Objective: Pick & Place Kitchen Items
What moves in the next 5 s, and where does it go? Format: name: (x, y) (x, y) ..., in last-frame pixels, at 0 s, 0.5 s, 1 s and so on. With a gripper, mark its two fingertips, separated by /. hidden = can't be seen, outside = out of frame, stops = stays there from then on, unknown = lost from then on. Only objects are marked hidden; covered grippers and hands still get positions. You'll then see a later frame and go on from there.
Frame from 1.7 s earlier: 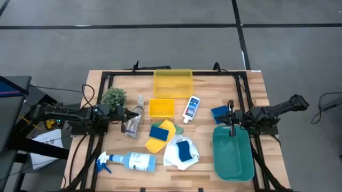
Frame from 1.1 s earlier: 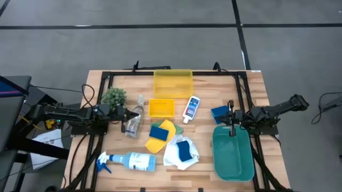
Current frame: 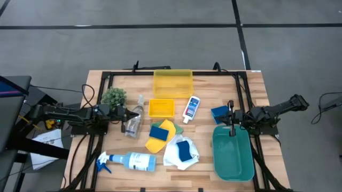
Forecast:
robot's left gripper: (139, 115)/(139, 115) (139, 115)/(139, 115) (140, 112)/(140, 112) (126, 109)/(126, 109) (122, 107)/(122, 107) (127, 101)/(126, 112) (125, 117)/(124, 133) (130, 119)/(128, 136) (144, 99)/(149, 114) (151, 95)/(159, 109) (165, 114)/(166, 129)
robot's right gripper: (214, 118)/(214, 118) (214, 118)/(214, 118) (215, 113)/(215, 113) (220, 119)/(220, 119) (233, 112)/(233, 112) (232, 111)/(231, 107) (234, 124)/(229, 112) stops

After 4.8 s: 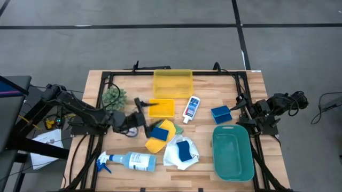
wavy blue sponge: (184, 151) (184, 151) (184, 151) (184, 151) (184, 151) (184, 151) (185, 150) (185, 150) (186, 141) (185, 131) (182, 125)
robot's left gripper: (160, 106)/(164, 120) (172, 123)/(171, 138) (180, 136)/(176, 149) (181, 146)/(176, 154) (182, 144)/(177, 152) (184, 146)/(179, 152) (184, 147)/(181, 151) (182, 148)/(182, 148) (183, 139)/(183, 140) (182, 132)/(182, 132) (174, 113)/(174, 113)
robot's right gripper: (236, 123)/(230, 111) (236, 123)/(230, 111) (236, 123)/(230, 111) (236, 123)/(230, 111) (236, 123)/(230, 111) (235, 123)/(230, 111) (235, 124)/(229, 111) (235, 124)/(229, 112) (234, 124)/(229, 112) (234, 124)/(229, 112) (221, 131)/(217, 119)

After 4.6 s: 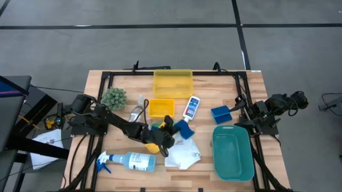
wavy blue sponge: (184, 129) (182, 124) (179, 119) (177, 115) (177, 115) (177, 116) (177, 116) (177, 116) (176, 115) (170, 111) (164, 111)
robot's left gripper: (180, 126)/(180, 127) (174, 113)/(174, 113) (174, 115)/(174, 115) (173, 115)/(174, 115) (174, 116)/(174, 117) (174, 116)/(174, 116) (174, 116)/(174, 117) (169, 113)/(169, 115) (154, 109)/(156, 112) (138, 106)/(140, 109) (140, 109)/(141, 112)
robot's right gripper: (234, 124)/(228, 112) (218, 133)/(214, 120) (197, 131)/(196, 120) (186, 127)/(185, 117) (185, 122)/(185, 115) (185, 120)/(185, 119) (185, 121)/(185, 121) (186, 119)/(186, 119) (183, 118)/(183, 118) (178, 113)/(178, 113) (171, 112)/(171, 112)

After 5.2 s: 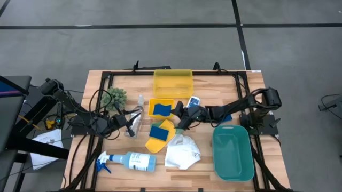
robot's right gripper: (170, 110)/(170, 110) (169, 107)/(169, 107) (168, 106)/(168, 106) (169, 107)/(169, 107) (168, 109)/(168, 109) (169, 109)/(168, 108) (168, 106)/(166, 103) (167, 102)/(167, 98) (177, 106)/(178, 100) (192, 123)/(191, 117) (204, 114)/(204, 110)

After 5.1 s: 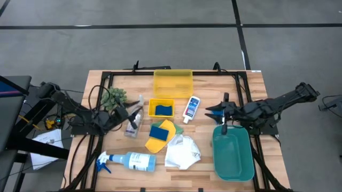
clear spray bottle: (135, 119) (135, 119) (135, 119) (135, 119) (135, 119) (135, 119) (134, 118) (133, 115) (134, 108) (134, 106) (130, 117)
robot's left gripper: (140, 100)/(143, 105) (145, 91)/(153, 99) (141, 90)/(148, 95) (137, 94)/(144, 98) (138, 95)/(145, 99) (139, 96)/(146, 100) (142, 97)/(145, 99) (143, 95)/(145, 96) (139, 86)/(141, 87) (137, 85)/(139, 86) (138, 94)/(140, 95)
robot's right gripper: (205, 114)/(206, 109) (208, 112)/(209, 107) (209, 113)/(209, 109) (210, 115)/(210, 110) (210, 115)/(210, 110) (212, 114)/(212, 110) stops

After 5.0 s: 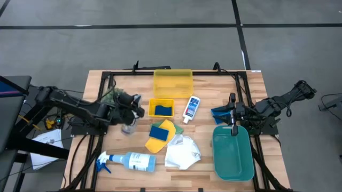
clear spray bottle: (130, 117) (135, 102) (134, 100) (134, 100) (137, 98) (139, 95) (139, 91) (140, 88) stops
robot's left gripper: (138, 94)/(140, 95) (137, 89)/(139, 90) (130, 89)/(132, 90) (132, 87)/(134, 88) (133, 83)/(136, 83) (140, 78)/(142, 80) (138, 75)/(139, 77) (137, 76)/(139, 78) (137, 76)/(140, 78) (133, 74)/(141, 79) (127, 70)/(136, 75)

